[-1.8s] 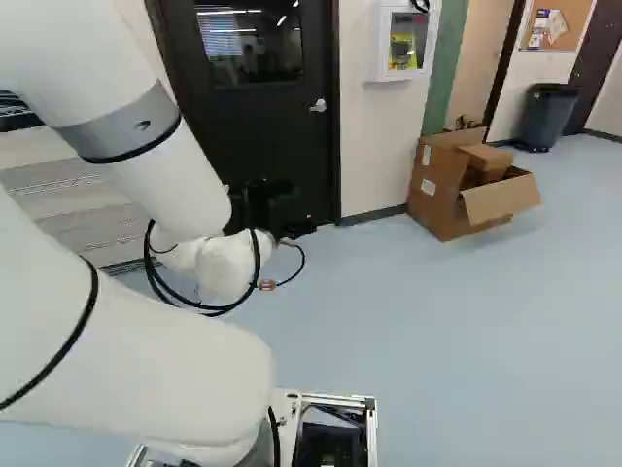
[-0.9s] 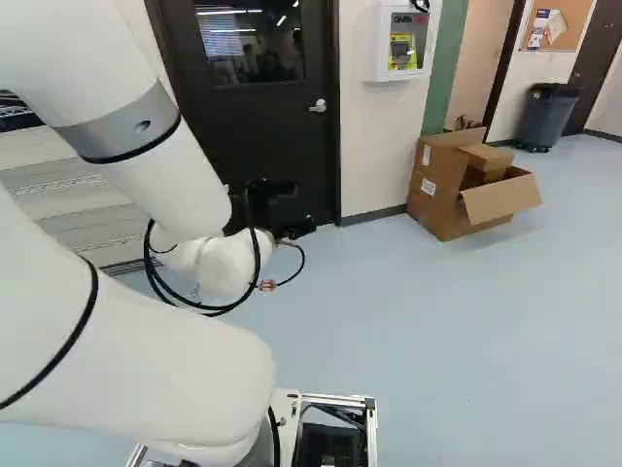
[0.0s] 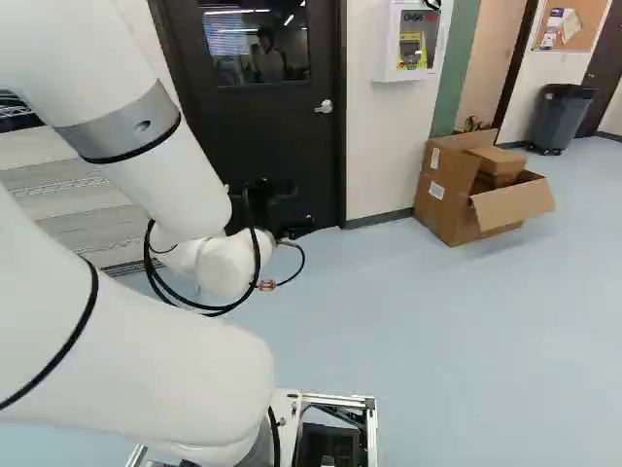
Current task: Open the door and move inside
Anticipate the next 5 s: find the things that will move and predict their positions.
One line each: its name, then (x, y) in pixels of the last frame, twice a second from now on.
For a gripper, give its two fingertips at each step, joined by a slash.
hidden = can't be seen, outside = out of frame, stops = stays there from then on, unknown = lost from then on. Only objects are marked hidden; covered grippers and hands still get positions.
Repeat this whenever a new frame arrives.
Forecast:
black door with window: (263, 119) (279, 120) (281, 122) (275, 125) (278, 129) (285, 133) (285, 139) (272, 145) (258, 149) (243, 153) (236, 156)

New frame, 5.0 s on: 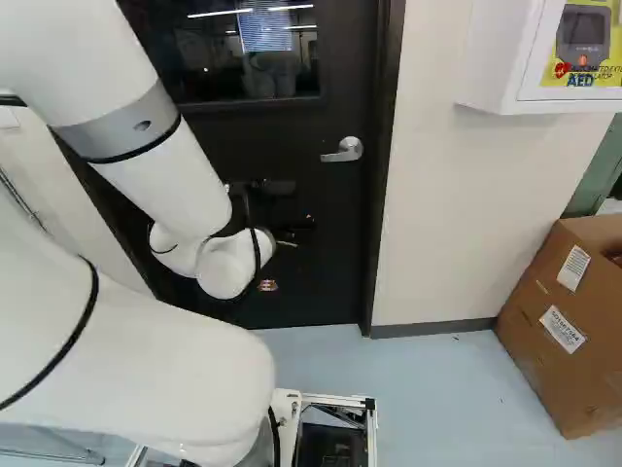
black robot gripper: (260, 214)/(314, 218) (263, 203)/(316, 207) (265, 193)/(318, 197) (270, 181)/(322, 184) (275, 166)/(327, 170) (278, 151)/(330, 155) (280, 138)/(331, 142) (285, 131)/(332, 135) (290, 129)/(334, 133) (295, 134)/(337, 137) (297, 145)/(338, 148)

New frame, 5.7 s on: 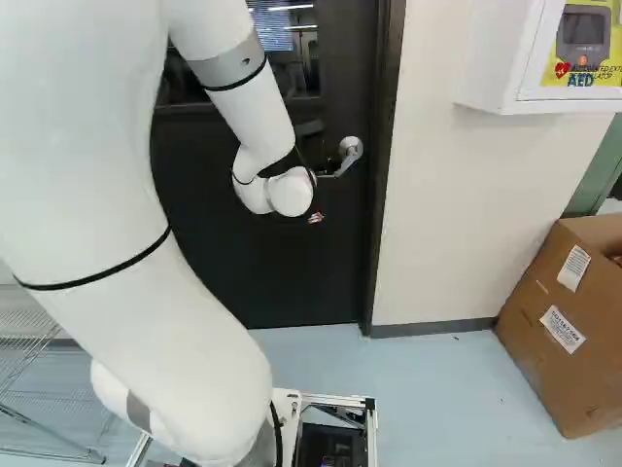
black door with window: (236, 156) (236, 156) (235, 154) (231, 152) (227, 149) (223, 147) (219, 145) stops
black robot gripper: (298, 161)/(338, 163) (300, 170)/(338, 173) (302, 176)/(337, 179) (299, 171)/(332, 174) (295, 168)/(326, 171) (292, 165)/(321, 168) (289, 163)/(316, 166) (287, 162)/(313, 165) (287, 163)/(316, 166) (288, 166)/(319, 169) (289, 168)/(322, 171)

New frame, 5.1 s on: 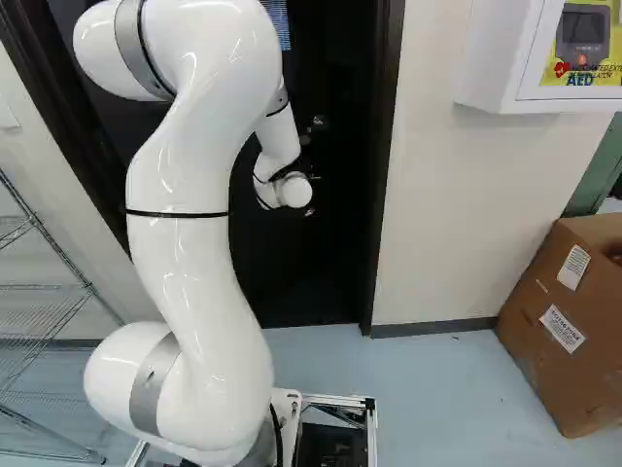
black door with window: (215, 143) (215, 143) (215, 143) (215, 143) (215, 143) (215, 143) (211, 145) (204, 151) (198, 158) (193, 166) (189, 174)
black robot gripper: (290, 168)/(323, 171) (289, 174)/(326, 177) (289, 183)/(328, 186) (288, 192)/(330, 196) (287, 201)/(332, 205) (287, 206)/(334, 210) stops

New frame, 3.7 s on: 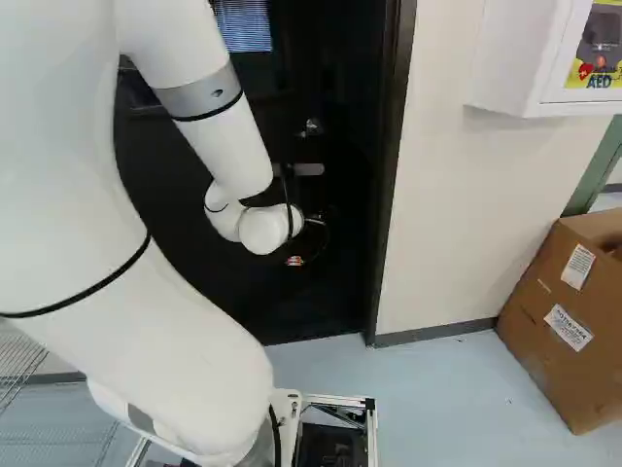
black door with window: (201, 154) (196, 161) (191, 169) (189, 178) (192, 189) (192, 189) (191, 189) (187, 187) (183, 186) (179, 185) (170, 182)
black robot gripper: (287, 206)/(334, 210) (286, 206)/(334, 210) (285, 206)/(333, 210) (285, 206)/(332, 210) (284, 206)/(331, 210) (283, 206)/(330, 210) (277, 202)/(324, 206) (268, 200)/(314, 203) (259, 197)/(304, 200) (251, 195)/(294, 197) (240, 192)/(283, 193)

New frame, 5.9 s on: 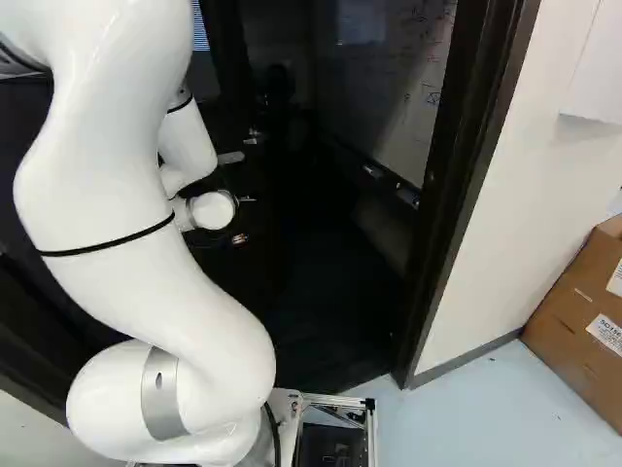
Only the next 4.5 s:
black door with window: (156, 179) (147, 177) (139, 176) (130, 175) (120, 174) (109, 174) (102, 174) (97, 174) stops
black robot gripper: (221, 189)/(261, 189) (209, 187)/(249, 187) (199, 186)/(238, 185) (190, 186)/(227, 184) (179, 186)/(215, 184) (166, 186)/(201, 184) (161, 186)/(196, 184) (165, 185)/(201, 183) (173, 184)/(209, 183) (183, 183)/(220, 181)

